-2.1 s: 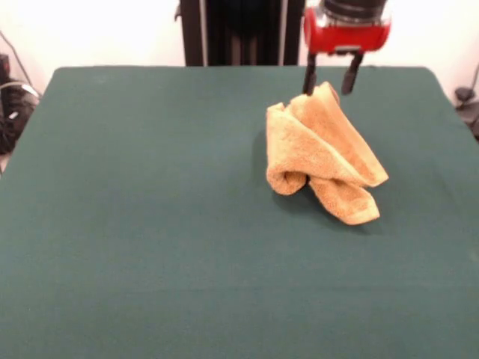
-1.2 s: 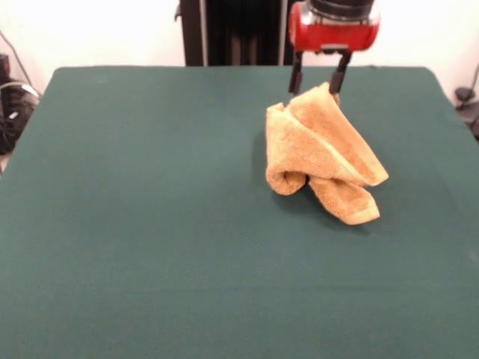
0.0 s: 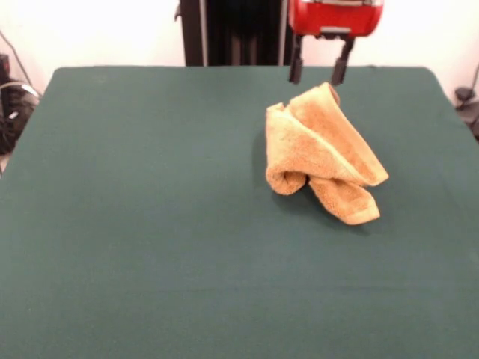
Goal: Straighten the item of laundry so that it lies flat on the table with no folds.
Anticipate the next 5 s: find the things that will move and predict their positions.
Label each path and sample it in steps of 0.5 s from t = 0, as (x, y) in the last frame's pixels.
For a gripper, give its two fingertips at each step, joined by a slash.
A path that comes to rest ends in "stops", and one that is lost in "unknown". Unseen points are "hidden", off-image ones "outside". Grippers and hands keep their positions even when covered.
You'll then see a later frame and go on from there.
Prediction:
orange towel: (322, 154) (322, 154) (322, 154) (320, 153) (318, 153) (316, 151) (310, 149) (310, 150) (310, 150) (311, 150) (314, 151)
gripper: (344, 85)/(315, 85) (344, 97)/(315, 96) (346, 105)/(319, 105) (359, 111)/(337, 111) (350, 105)/(350, 105) (350, 102)/(325, 99) (348, 106)/(323, 102) (339, 115)/(315, 111) (339, 107)/(314, 103) (350, 95)/(323, 90) (359, 94)/(330, 90)

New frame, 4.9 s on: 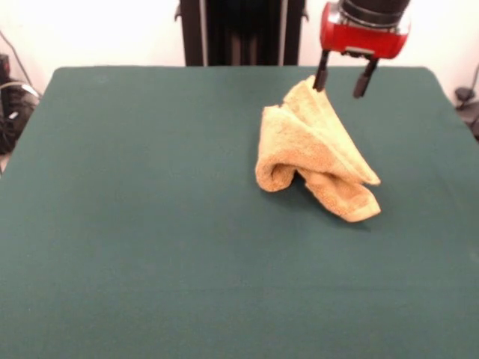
gripper: (358, 94)/(329, 89) (359, 95)/(330, 90) (358, 98)/(329, 93) (345, 114)/(319, 109) (333, 128)/(308, 122) (338, 127)/(314, 121) (334, 126)/(334, 126) (351, 118)/(351, 118) (366, 87)/(340, 79) (335, 90)/(309, 82) (322, 108)/(298, 99)

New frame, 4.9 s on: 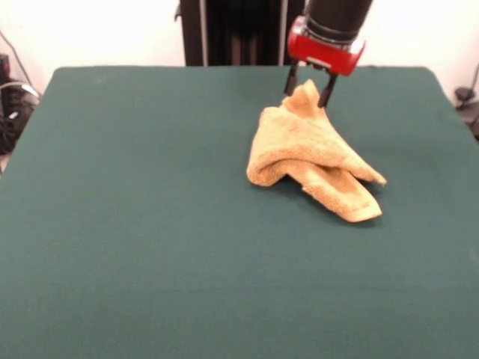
gripper: (322, 103)/(297, 95) (331, 90)/(308, 82) (348, 65)/(324, 58) (316, 64)/(293, 56) (270, 76)/(248, 67) (290, 101)/(268, 94) (309, 102)/(287, 95) (306, 110)/(285, 103) (309, 103)/(287, 97) (328, 86)/(305, 81) (330, 87)/(307, 81)

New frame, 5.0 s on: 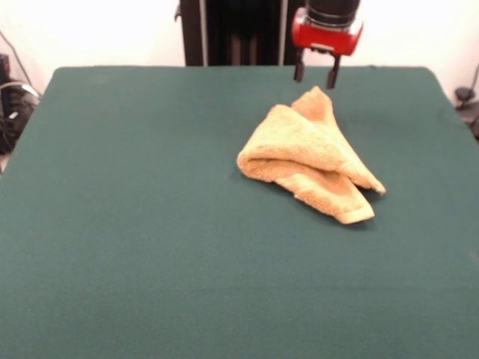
orange towel: (311, 157) (311, 157) (311, 157) (311, 157) (311, 157) (311, 157) (311, 158) (309, 157) (304, 140) (299, 130) (291, 115)
gripper: (329, 87)/(306, 82) (322, 90)/(299, 84) (319, 91)/(298, 86) (318, 93)/(297, 87) (314, 102)/(294, 97) (315, 102)/(294, 96) (308, 100)/(308, 100) (305, 96)/(305, 96) (294, 55)/(294, 55) (287, 34)/(287, 34) (273, 19)/(273, 19)

